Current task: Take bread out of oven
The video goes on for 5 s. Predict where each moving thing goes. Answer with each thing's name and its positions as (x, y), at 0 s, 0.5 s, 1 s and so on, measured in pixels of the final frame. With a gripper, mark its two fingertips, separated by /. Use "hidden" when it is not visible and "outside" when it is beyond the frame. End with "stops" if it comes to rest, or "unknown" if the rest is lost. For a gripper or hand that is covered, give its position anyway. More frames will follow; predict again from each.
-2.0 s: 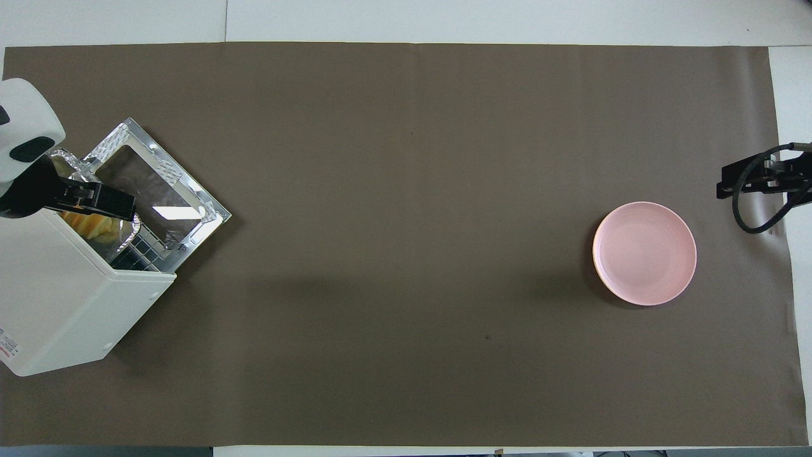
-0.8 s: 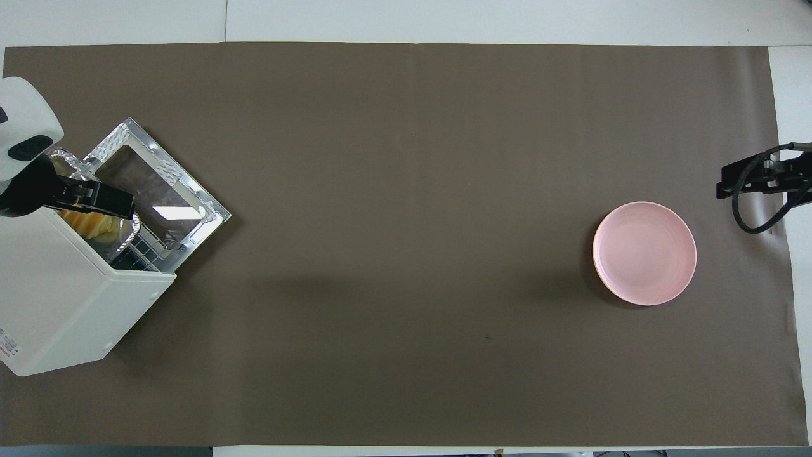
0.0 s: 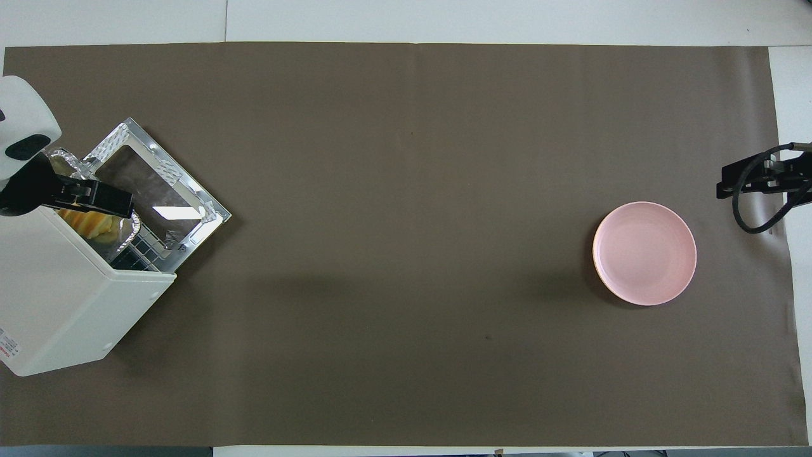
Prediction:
robot's left gripper: (123, 208)/(56, 200) (130, 202)/(64, 196) (143, 169)/(81, 173) (148, 151)/(91, 171) (150, 155)/(98, 180) (150, 168)/(103, 194) (150, 161)/(103, 187) (144, 158)/(96, 185) (140, 161)/(92, 187) (136, 166)/(89, 192) (135, 166)/(89, 192)

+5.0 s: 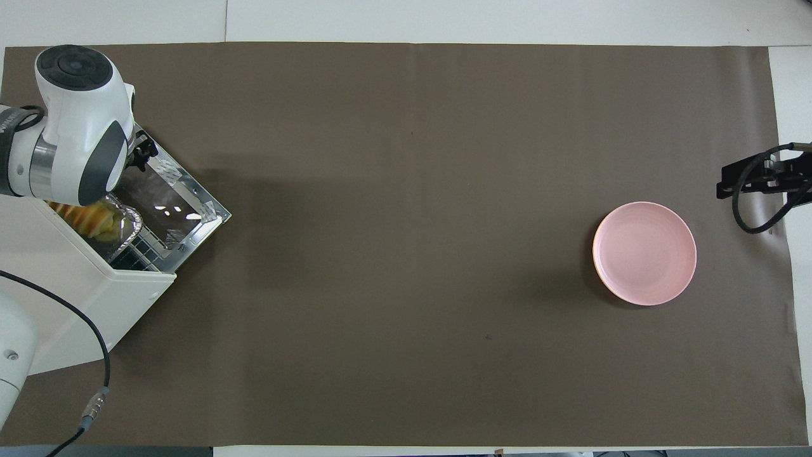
aluminium foil tray: (80, 207) (80, 207) (80, 207) (93, 198) (107, 190) (125, 182) (199, 178) (265, 181) (330, 196) (363, 194) (390, 194)
golden ridged bread roll: (72, 206) (72, 206) (72, 206) (84, 198) (98, 185) (123, 169) (197, 164) (263, 166) (329, 182) (363, 182) (390, 182)
robot's left gripper: (135, 166)/(89, 192) (132, 168)/(89, 193) (129, 170)/(89, 193) (119, 178)/(101, 188) (112, 181)/(112, 182) (154, 153)/(153, 153) (229, 148)/(228, 149) (297, 151)/(296, 152) (357, 171)/(356, 172) (397, 180)/(396, 180) (423, 187)/(422, 187)

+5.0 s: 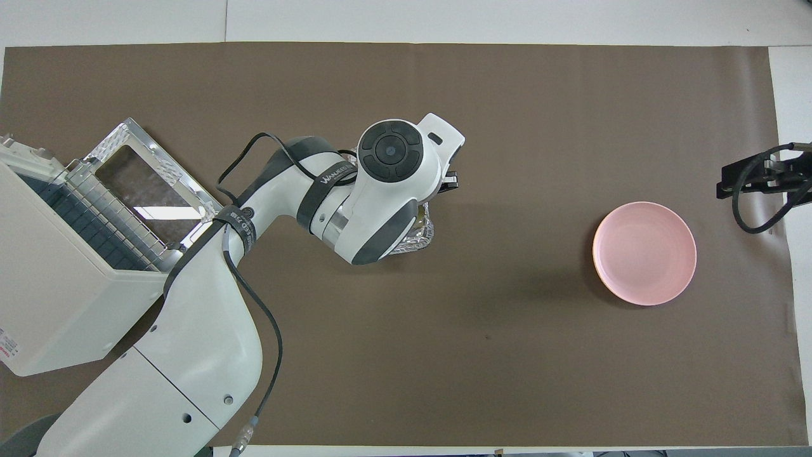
aluminium foil tray: (391, 194) (408, 203) (413, 211) (401, 211) (388, 208) stops
golden ridged bread roll: (391, 182) (408, 191) (413, 199) (401, 198) (388, 196) stops
robot's left gripper: (425, 187)/(424, 188) (440, 192)/(439, 192) (455, 200)/(438, 202) (451, 192)/(406, 199) (442, 176)/(395, 188) (385, 158)/(334, 176) (284, 156)/(227, 171) (209, 183)/(145, 191) (160, 207)/(93, 208) (152, 231)/(83, 230) (150, 244)/(80, 243)
robot's right gripper: (790, 197)/(723, 190) (790, 197)/(723, 190) (790, 197)/(723, 190) (790, 197)/(723, 190) (792, 198)/(725, 190) (787, 202)/(719, 198) (711, 165)/(649, 170) (558, 136)/(504, 155) (474, 150)/(426, 161) (463, 172)/(419, 177) (457, 188)/(414, 192)

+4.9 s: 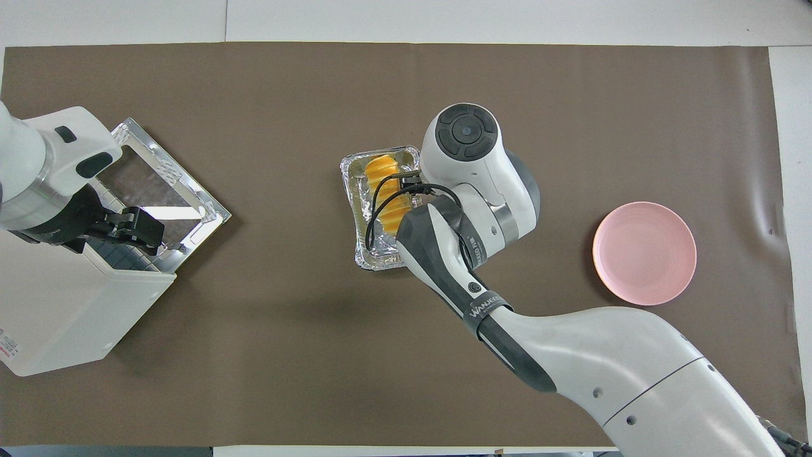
aluminium foil tray: (388, 208) (388, 208) (392, 208) (445, 170) (571, 137) (617, 136) (628, 143) stops
golden ridged bread roll: (388, 196) (388, 196) (392, 196) (445, 158) (564, 123) (608, 124) (620, 130) stops
robot's left gripper: (150, 246)/(80, 245) (144, 240)/(74, 240) (129, 233)/(58, 235) stops
robot's right gripper: (458, 185)/(415, 189) (452, 194)/(417, 197) (425, 205)/(423, 205) (472, 172)/(471, 172) (604, 131)/(603, 131) (654, 134)/(654, 134) (656, 137)/(655, 138) (665, 128)/(648, 132) (646, 106)/(604, 116) (640, 113)/(599, 122) (623, 127)/(601, 131)

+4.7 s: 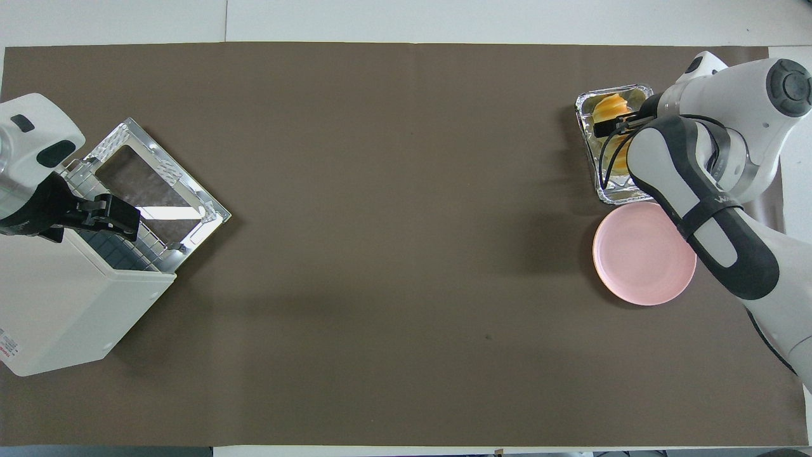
golden ridged bread roll: (617, 135) (621, 137) (629, 148) (644, 197) (657, 246) (667, 253) (652, 252) (646, 248) (641, 247) stops
robot's right gripper: (635, 120)/(597, 129) (615, 129)/(608, 131) (629, 134)/(626, 135) (639, 187)/(635, 188) (663, 245)/(659, 246) (669, 242)/(665, 243) (652, 243)/(648, 244) (648, 239)/(644, 240) (657, 236)/(628, 241) (693, 207)/(647, 216) (757, 194)/(699, 201)

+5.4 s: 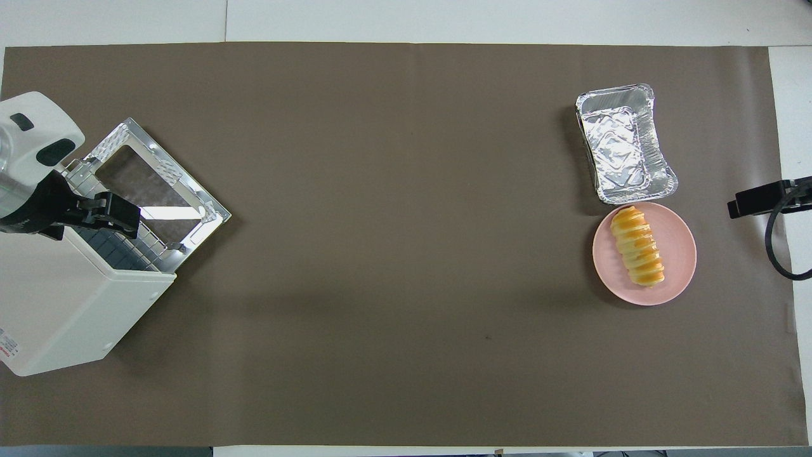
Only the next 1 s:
robot's left gripper: (129, 228)/(58, 231) (135, 202)/(66, 205) (134, 196)/(67, 201)
robot's right gripper: (805, 202)/(737, 209) outside/(747, 220) outside/(747, 219)

